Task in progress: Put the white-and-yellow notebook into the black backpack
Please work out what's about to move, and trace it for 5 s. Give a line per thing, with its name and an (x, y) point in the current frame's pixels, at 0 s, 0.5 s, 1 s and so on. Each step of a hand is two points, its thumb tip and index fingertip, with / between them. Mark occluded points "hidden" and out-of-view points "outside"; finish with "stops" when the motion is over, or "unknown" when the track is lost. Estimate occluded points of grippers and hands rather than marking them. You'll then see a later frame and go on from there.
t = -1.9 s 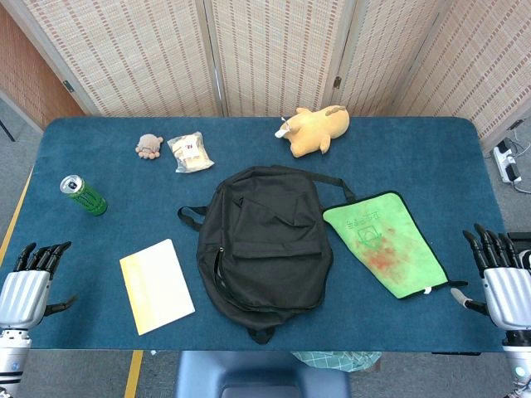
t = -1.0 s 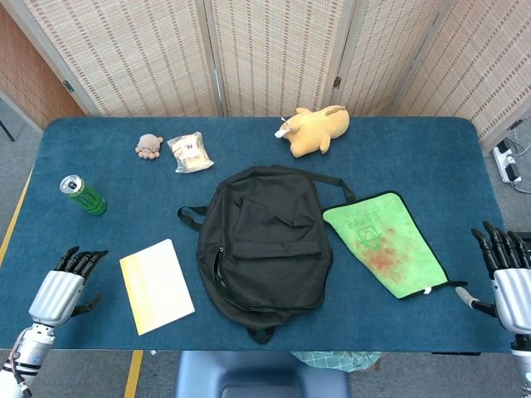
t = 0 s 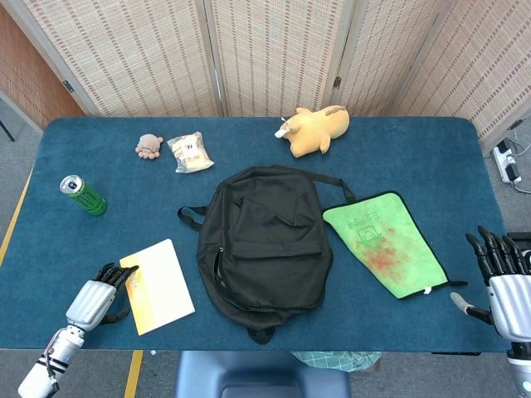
white-and-yellow notebook: (157, 287) (159, 284) (161, 281) (167, 277) (175, 272) (185, 265) (190, 258) (190, 257) (181, 254) (163, 258) (153, 258)
left robot hand: (130, 307)/(139, 267) (134, 303)/(144, 266) (137, 299)/(147, 260) (143, 296)/(154, 260) (154, 293)/(165, 261) (169, 287)/(178, 262) (175, 277)/(181, 265) (175, 276)/(178, 270) (164, 272)/(166, 267) (144, 267)/(145, 262) (133, 265)/(133, 260)
right robot hand: (451, 294)/(466, 235) (454, 294)/(471, 235) (455, 294)/(473, 236) (456, 295)/(475, 237) (458, 295)/(478, 237) (460, 295)/(481, 237) (462, 295)/(484, 236) (461, 295)/(483, 236) (451, 295)/(470, 236) (416, 302)/(420, 243) (364, 311)/(351, 261)

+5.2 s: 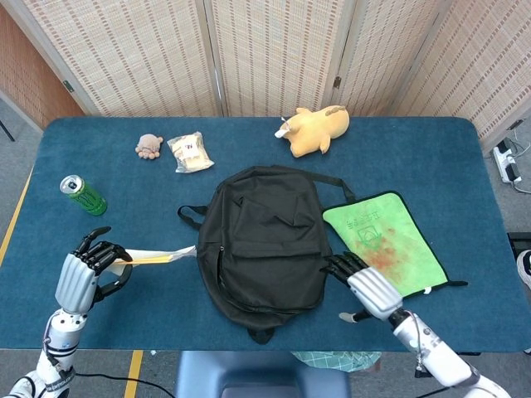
white-and-yellow notebook: (152, 257) (152, 260) (154, 261) (159, 261) (171, 268) (198, 276) (233, 277) (247, 264) (246, 249) (247, 253) (252, 265)
black backpack: (264, 245) (264, 245) (264, 245) (263, 245) (262, 245) (259, 244) (256, 243) (252, 243) stops
left robot hand: (131, 265)/(131, 260) (130, 269)/(131, 264) (134, 270)/(134, 265) (137, 270)/(138, 265) (153, 279)/(154, 273) (185, 292)/(189, 285) (223, 292)/(228, 285) (240, 276)/(245, 270) (244, 260)/(248, 252) (252, 265)/(256, 258) (272, 283)/(279, 277)
right robot hand: (339, 315)/(320, 269) (301, 313)/(280, 274) (305, 301)/(287, 263) (299, 290)/(283, 265) (283, 264)/(270, 240) (265, 229)/(257, 210) (251, 211)/(244, 196) (245, 209)/(238, 194) stops

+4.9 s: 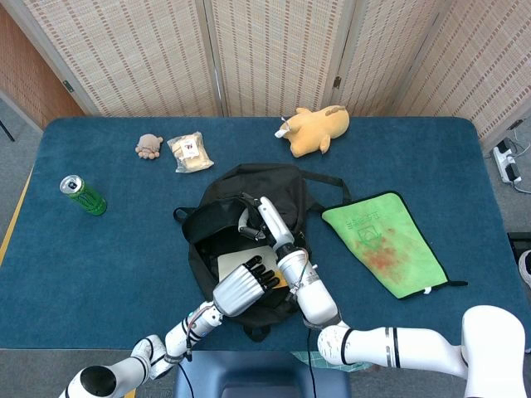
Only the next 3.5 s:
white-and-yellow notebook: (252, 269) (251, 253) (242, 234) hidden (240, 234) (241, 235) hidden hidden
left robot hand: (272, 287)/(279, 281) (272, 269)/(278, 263) (256, 242)/(256, 231) (249, 239)/(248, 228) (238, 260)/(241, 243) (192, 281)/(198, 253) (143, 279)/(144, 250) (119, 274)/(118, 245)
right robot hand: (246, 211)/(238, 197) (247, 212)/(241, 199) (244, 221)/(237, 206) (247, 220)/(240, 205) (249, 219)/(240, 202) (248, 241)/(242, 205) (272, 266)/(275, 211) (316, 256)/(319, 213)

